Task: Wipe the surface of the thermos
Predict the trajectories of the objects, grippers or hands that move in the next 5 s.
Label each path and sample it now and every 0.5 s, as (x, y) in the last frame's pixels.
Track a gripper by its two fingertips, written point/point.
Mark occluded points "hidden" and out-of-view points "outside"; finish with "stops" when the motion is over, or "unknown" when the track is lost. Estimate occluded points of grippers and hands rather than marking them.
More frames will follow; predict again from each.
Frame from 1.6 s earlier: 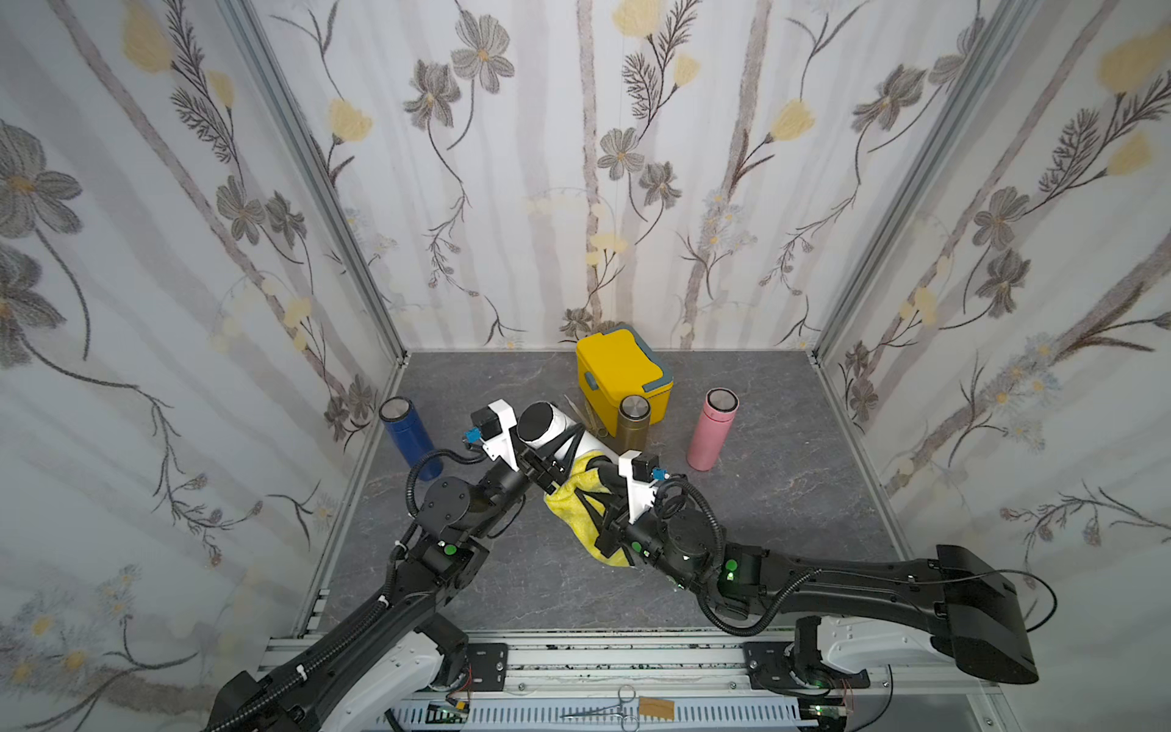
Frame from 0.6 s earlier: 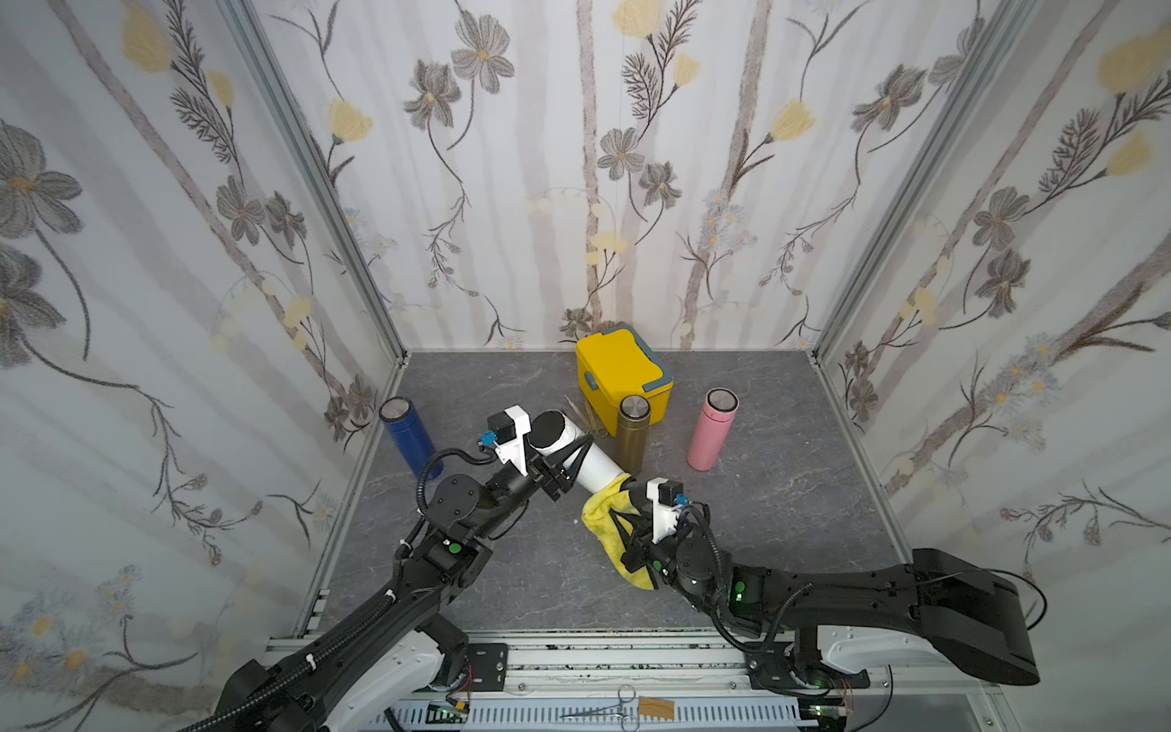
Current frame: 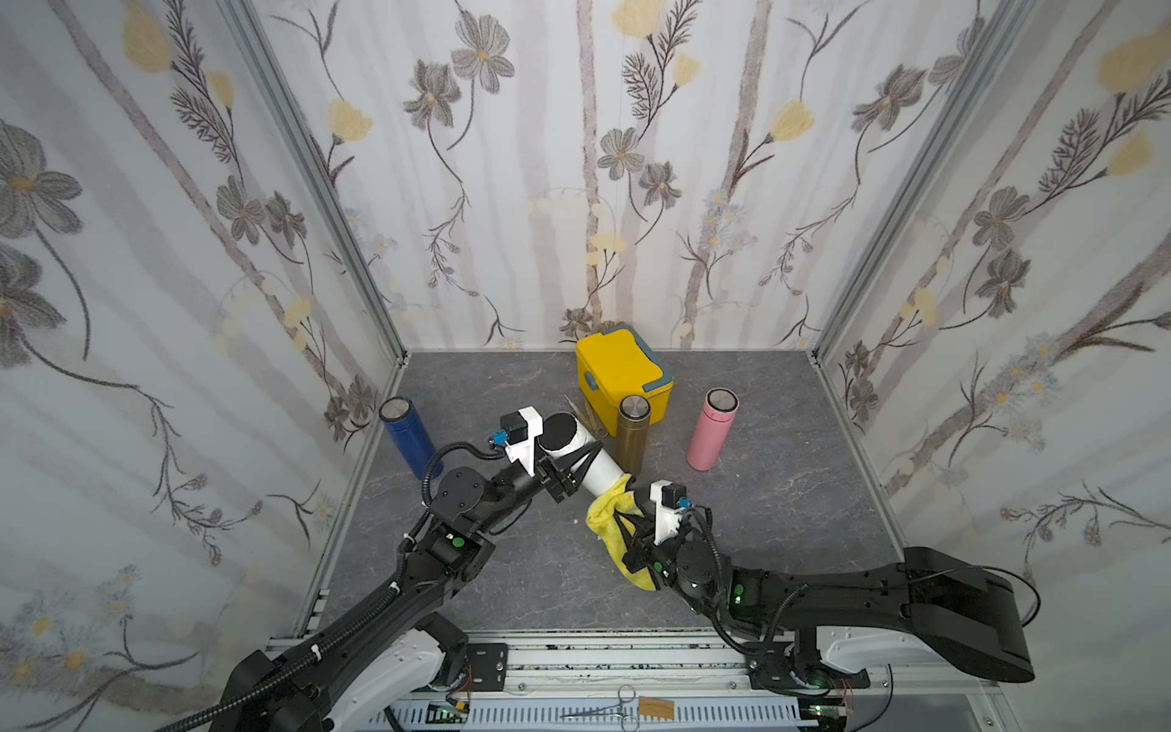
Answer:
white thermos: (587, 457) (592, 460) (596, 463) (599, 469) (605, 483) (609, 492) stops
yellow cloth: (622, 531) (626, 531) (631, 532) (637, 522) (650, 494) (656, 477) (654, 480) (652, 484) (651, 484) (647, 490) (641, 513)
robot's left gripper: (579, 419)/(600, 443) (582, 417)/(603, 443) (585, 417)/(605, 445) (600, 428)/(618, 458) (614, 443)/(626, 475) (626, 454)/(632, 489) (620, 450)/(629, 486) (622, 455)/(631, 492) (620, 450)/(632, 483) (618, 445)/(631, 479) (612, 461)/(624, 498)
robot's right gripper: (615, 508)/(618, 507) (607, 503)/(610, 502) (603, 488)/(606, 487) (627, 485)/(629, 484) (638, 503)/(640, 502) (635, 478)/(638, 477) (632, 468)/(634, 467) (635, 502)/(637, 501) (631, 488)/(633, 487) (630, 467)/(633, 466) (628, 470)/(630, 469)

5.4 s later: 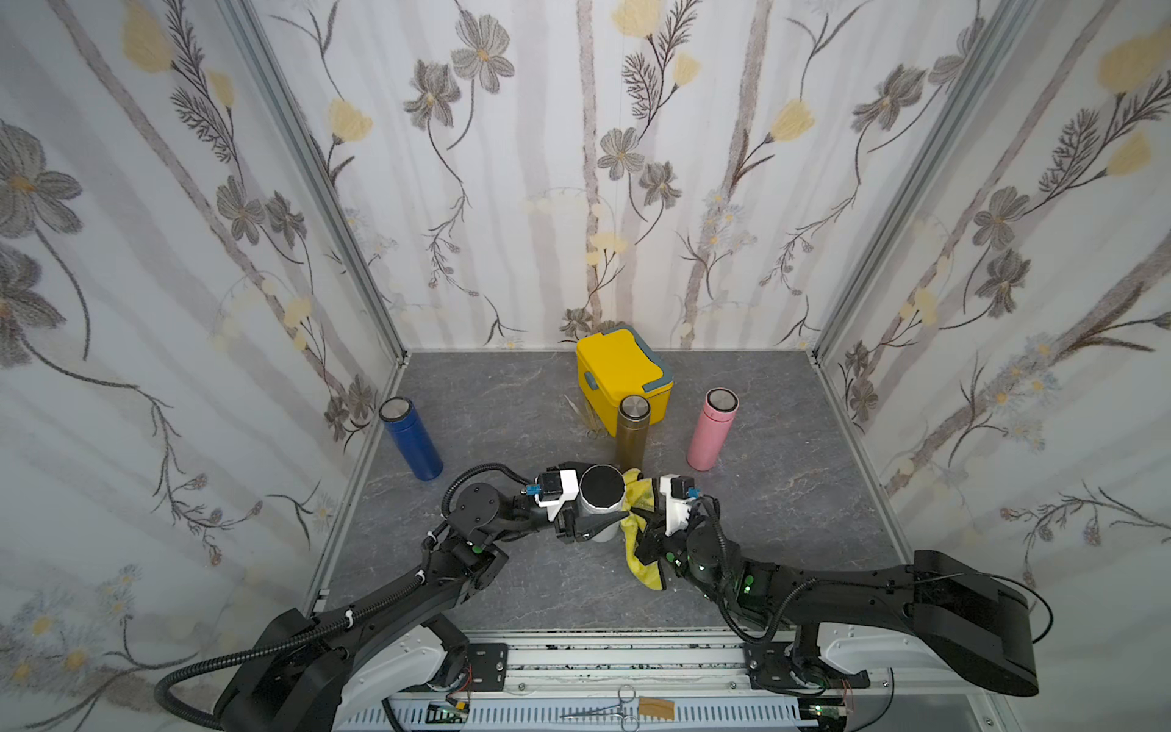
white thermos: (600, 501) (602, 506) (601, 507) (602, 511) (604, 516) (607, 524) (608, 537) (605, 545) (604, 550) (607, 529) (597, 487)
yellow cloth: (642, 525) (642, 525) (633, 505) (628, 491) (624, 491) (617, 495) (609, 504) (602, 503) (602, 512) (618, 499) (633, 497)
robot's left gripper: (618, 471)/(626, 510) (620, 478)/(626, 519) (621, 482)/(625, 525) (622, 492)/(624, 536) (625, 503)/(625, 546) (628, 513)/(624, 556) (629, 533)/(621, 574) (627, 543)/(617, 584) (626, 547)/(616, 588) (627, 530)/(623, 572) (601, 432)/(620, 461)
robot's right gripper: (624, 507)/(626, 507) (621, 493)/(624, 492) (620, 477)/(622, 476) (617, 482)/(619, 481) (611, 504)/(613, 503) (611, 514)/(613, 512) (599, 514)/(600, 512) (587, 510)/(588, 507) (592, 510)/(592, 507) (601, 502)/(602, 500) (617, 491)/(619, 489)

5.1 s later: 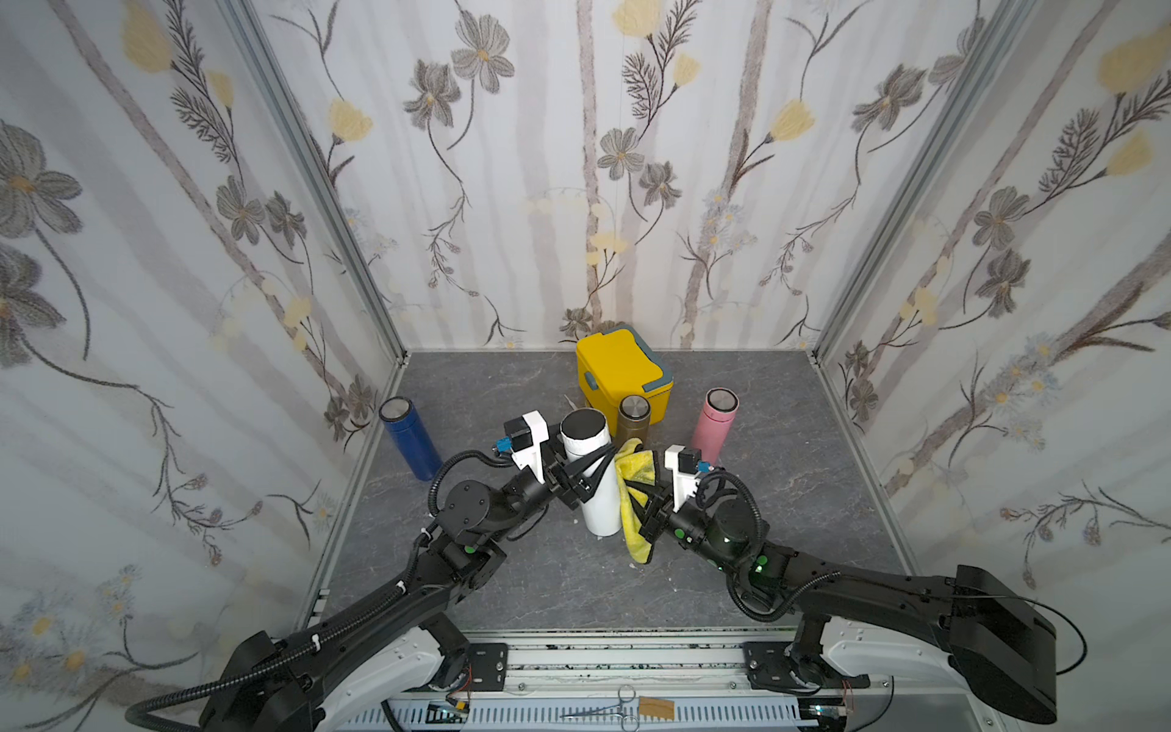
white thermos: (593, 474) (582, 454) (584, 465) (602, 445) (598, 441) (597, 441) (593, 441) (590, 440) (584, 437) (578, 434) (564, 447)
yellow cloth: (637, 498) (629, 496) (635, 505) (613, 531) (611, 519) (611, 531) (608, 529) (605, 526) (603, 519) (600, 512) (613, 514)
robot's left gripper: (592, 419)/(613, 444) (568, 397)/(594, 400) (565, 410)/(596, 411) (577, 408)/(609, 408) (574, 408)/(606, 405) (565, 409)/(597, 402) (558, 412)/(589, 401) (548, 420)/(577, 404) (541, 425)/(566, 403) (530, 428)/(551, 403) (519, 432)/(544, 412)
robot's right gripper: (617, 483)/(619, 481) (611, 477)/(613, 476) (621, 487)/(624, 486) (594, 513)/(597, 511) (587, 483)/(590, 481) (576, 484)/(579, 482) (583, 498)/(586, 496) (587, 501)/(589, 500) (582, 479)/(586, 478) (570, 466)/(573, 466) (602, 491)/(605, 490)

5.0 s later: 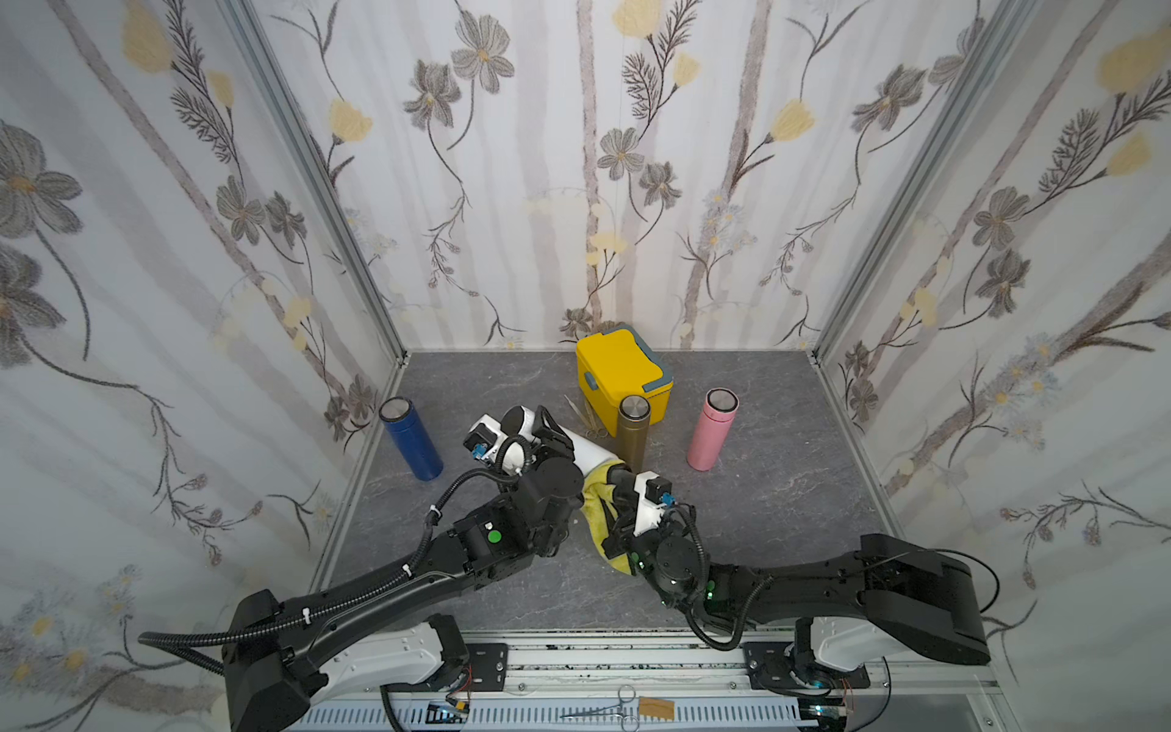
white thermos: (564, 447) (576, 467) (582, 483) (582, 484) (583, 486) (584, 487) (584, 487) (580, 481) (555, 460) (552, 471) (546, 476)
yellow cloth: (613, 514) (631, 494) (628, 498) (620, 496) (613, 494) (606, 492) (609, 488) (625, 488) (630, 531) (603, 544) (607, 534)
robot's left gripper: (519, 432)/(544, 412) (565, 431)/(598, 446) (598, 456)/(621, 484) (604, 466)/(625, 496) (604, 461)/(626, 489) (605, 462)/(627, 491) (605, 462)/(627, 492) (586, 451)/(613, 474) (515, 413)/(540, 415) (513, 424)/(533, 421) (506, 436)/(527, 437)
robot's right gripper: (602, 491)/(605, 490) (629, 476)/(632, 474) (619, 484)/(622, 482) (609, 474)/(612, 473) (606, 474)/(608, 473) (595, 484)/(598, 482) (591, 483)/(594, 481) (627, 470)/(630, 469) (611, 520)/(614, 519) (582, 525)/(584, 524) (589, 528)/(591, 526)

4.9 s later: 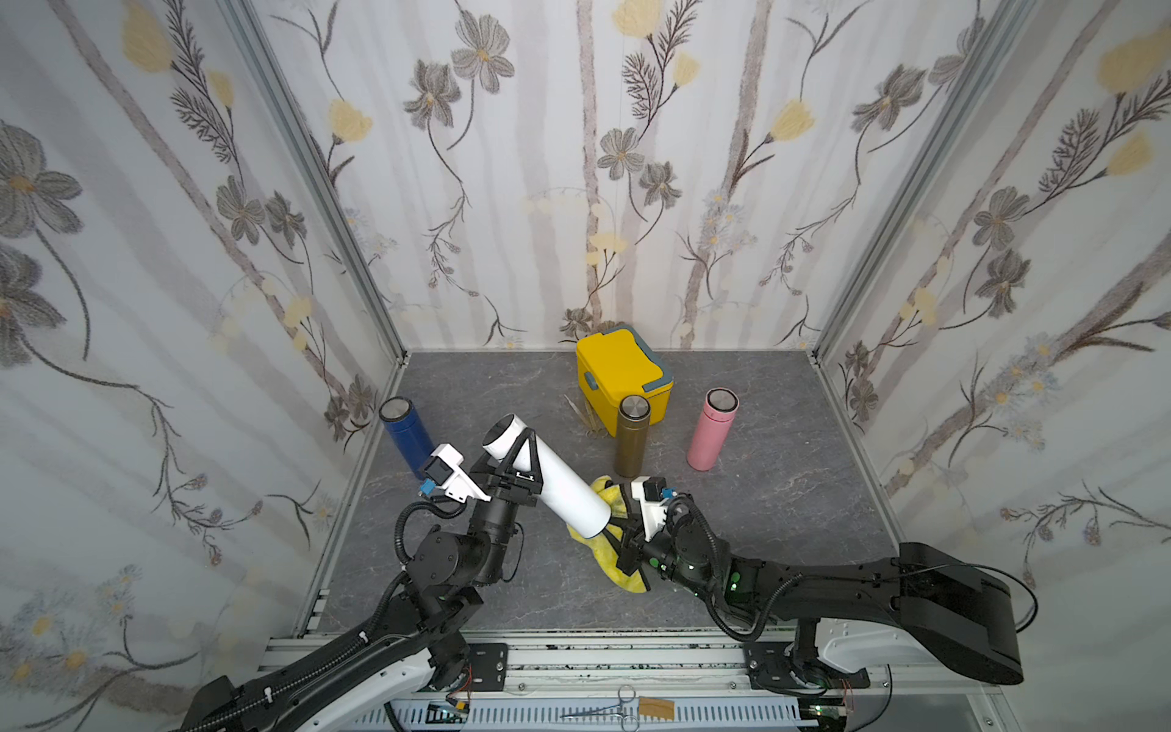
white thermos: (551, 476) (529, 476) (539, 473) (545, 465) (549, 457) (553, 448) (549, 424) (549, 411) stops
yellow cloth: (609, 531) (597, 547) (597, 544) (610, 525) (626, 502) (642, 479) (660, 468) (672, 471) (705, 483) (732, 495) (770, 505)
robot's left gripper: (510, 432)/(531, 430) (485, 438)/(507, 442) (500, 432)/(521, 441) (506, 427)/(529, 435) (512, 412)/(541, 413) (533, 408)/(565, 409) (532, 383)/(560, 384) (533, 372)/(560, 373) (526, 370)/(574, 373) (484, 374)/(538, 367) (412, 423)/(462, 396)
robot's right gripper: (595, 519)/(597, 518) (581, 536)/(582, 534) (583, 528)/(585, 526) (587, 534)/(588, 532) (601, 520)/(603, 518) (634, 459)/(637, 458) (653, 446)/(656, 445) (655, 448)/(658, 448) (696, 454)/(699, 454) (730, 469)/(734, 469) (765, 478)/(768, 479)

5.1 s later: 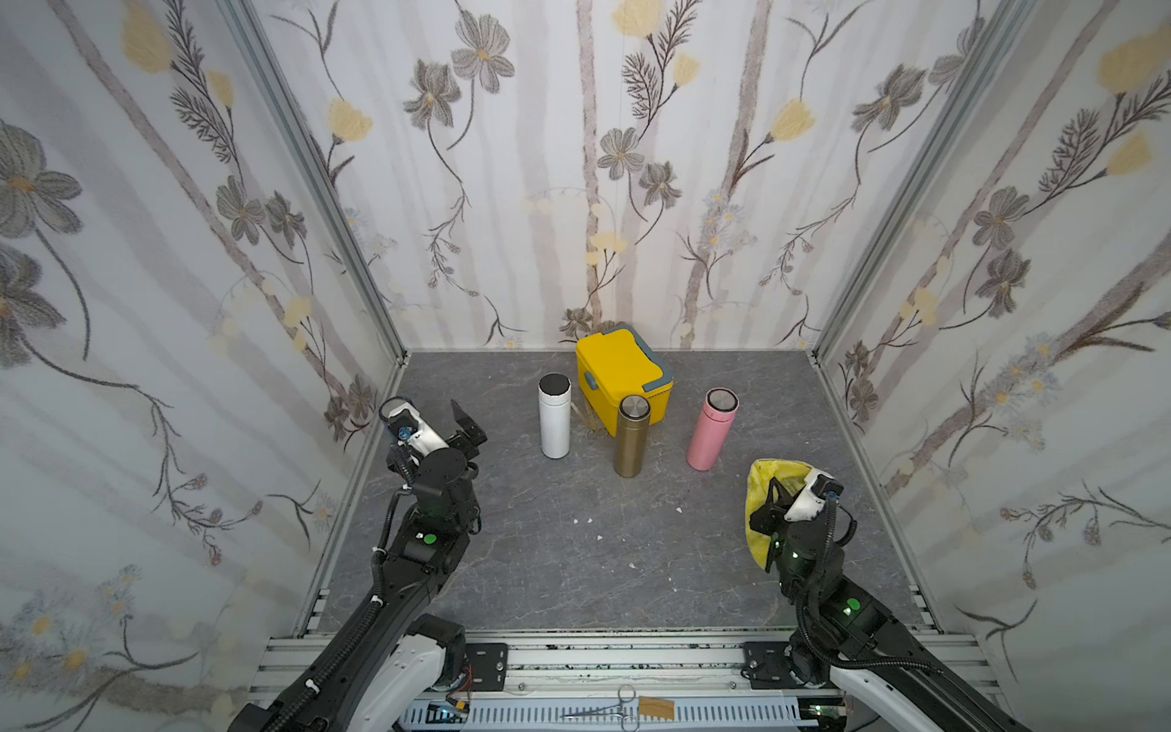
blue thermos: (412, 439) (412, 439) (412, 439) (412, 439) (412, 439) (412, 438) (456, 435) (562, 451) (595, 473) (598, 487) (593, 494)
yellow cloth: (778, 507) (776, 510) (776, 511) (776, 511) (776, 511) (776, 511) (764, 506) (736, 493) (677, 490) (648, 504) (642, 533)
robot's left gripper: (405, 432)/(455, 404) (380, 454)/(425, 420) (377, 431)/(423, 404) (386, 428)/(431, 406) (376, 422)/(421, 400) (386, 413)/(411, 400) (406, 391)/(435, 377) (552, 402)/(577, 407) (588, 431)/(610, 447) (597, 444)/(615, 470) (593, 443)/(610, 470)
robot's right gripper: (774, 480)/(777, 481) (769, 482)/(773, 484) (770, 481)/(773, 482) (769, 481)/(772, 482) (769, 481)/(772, 482) (768, 481)/(771, 482) (767, 481)/(770, 482) (741, 463)/(744, 463) (670, 468)/(673, 467) (631, 480)/(634, 479) (622, 504)/(625, 503)

